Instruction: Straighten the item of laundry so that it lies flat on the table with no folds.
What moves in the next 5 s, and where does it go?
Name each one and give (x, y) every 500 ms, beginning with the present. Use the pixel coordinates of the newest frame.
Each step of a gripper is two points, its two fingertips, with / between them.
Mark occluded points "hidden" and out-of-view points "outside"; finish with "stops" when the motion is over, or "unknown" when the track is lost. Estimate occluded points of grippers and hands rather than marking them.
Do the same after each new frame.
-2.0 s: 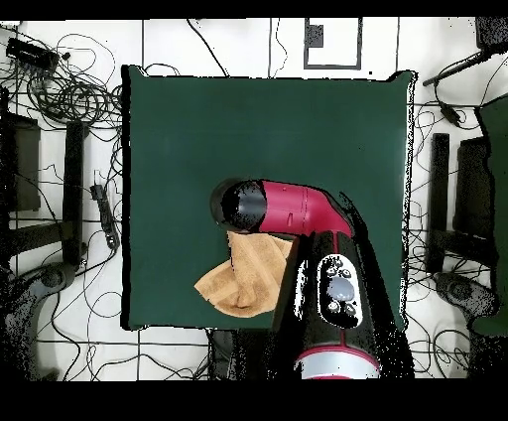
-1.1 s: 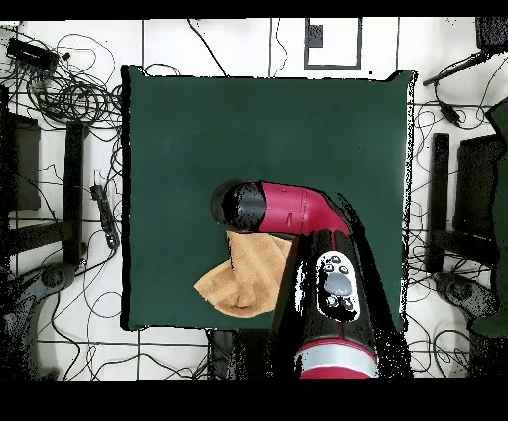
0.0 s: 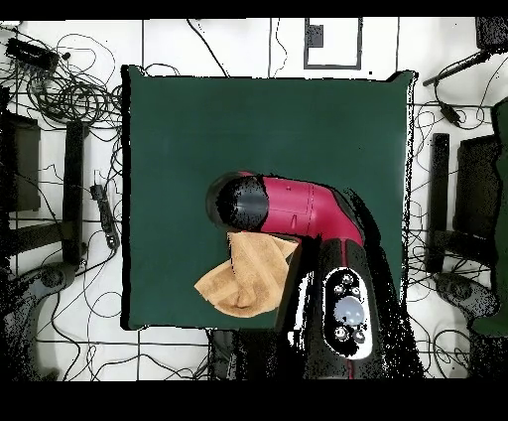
gripper: (250, 184)/(268, 184) (250, 183)/(268, 183) (252, 183)/(270, 182) (256, 183)/(274, 182) (256, 183)/(274, 182) (253, 183)/(271, 182) (244, 183)/(262, 182) (237, 183)/(255, 182) (233, 183)/(251, 182) (232, 182)/(250, 181) (232, 178)/(250, 177)

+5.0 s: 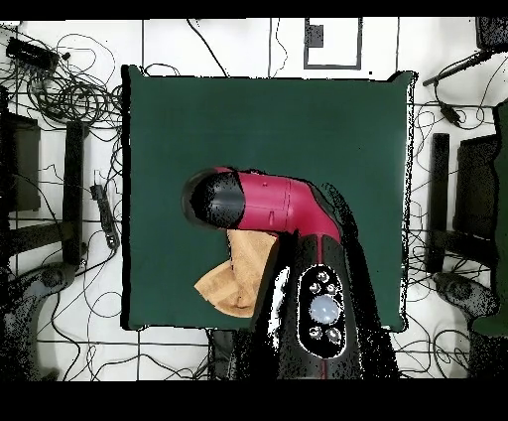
gripper: (232, 179)/(250, 178) (233, 168)/(251, 167) (234, 165)/(252, 164) (234, 169)/(253, 168) (233, 180)/(251, 179) (232, 195)/(250, 194) (232, 206)/(249, 206) (233, 213)/(250, 213) (235, 217)/(251, 217) (236, 221)/(252, 221) (235, 231)/(250, 230)

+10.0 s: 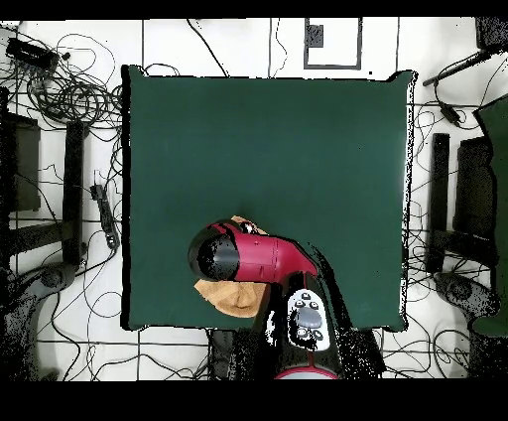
gripper: (228, 227)/(244, 226) (228, 227)/(244, 226) (228, 226)/(244, 226) (229, 224)/(245, 223) (230, 213)/(246, 212) (231, 203)/(247, 202) (231, 204)/(247, 203) (231, 205)/(248, 204) (230, 216)/(247, 215) (229, 223)/(246, 222) (230, 224)/(247, 223)

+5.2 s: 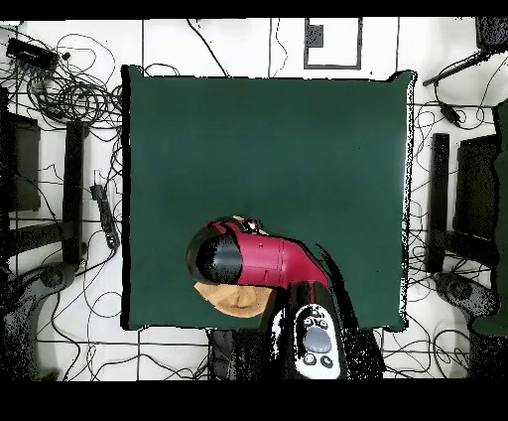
gripper: (230, 224)/(247, 223) (230, 226)/(247, 225) (229, 227)/(247, 226) (229, 226)/(247, 225) (230, 224)/(248, 224) (231, 225)/(249, 225) (237, 230)/(254, 230) (237, 234)/(252, 234) (237, 237)/(252, 237) stops

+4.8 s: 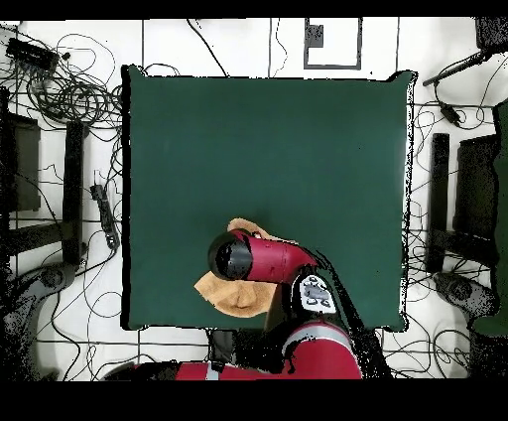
gripper: (237, 238)/(252, 238) (239, 238)/(254, 238) (244, 239)/(259, 239) (260, 240)/(274, 239) (260, 239)/(275, 238) (261, 240)/(275, 238) (262, 240)/(276, 238) (281, 236)/(296, 235) (299, 231)/(315, 230) stops

